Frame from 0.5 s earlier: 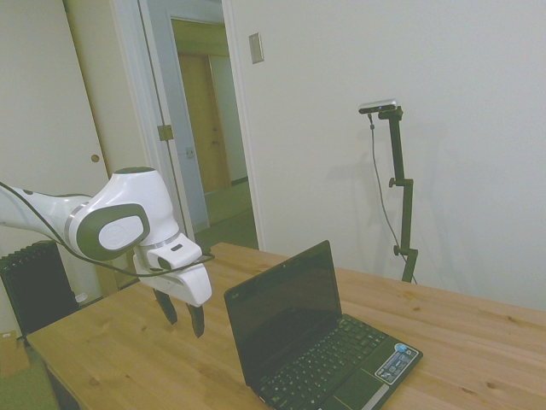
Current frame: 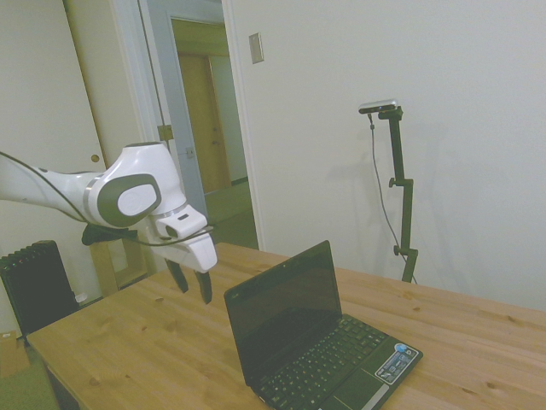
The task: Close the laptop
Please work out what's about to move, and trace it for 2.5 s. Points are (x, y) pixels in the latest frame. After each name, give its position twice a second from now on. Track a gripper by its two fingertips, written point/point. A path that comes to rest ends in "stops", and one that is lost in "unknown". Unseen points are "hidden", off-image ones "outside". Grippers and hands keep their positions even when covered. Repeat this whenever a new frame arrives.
black laptop: (314, 334) (314, 334) (314, 334) (314, 334) (316, 334) (331, 348)
robot gripper: (185, 291)/(207, 303) (230, 267)/(251, 278) (245, 263)/(263, 274) (253, 268)/(264, 276) (270, 282)/(275, 285) (293, 322)/(298, 325)

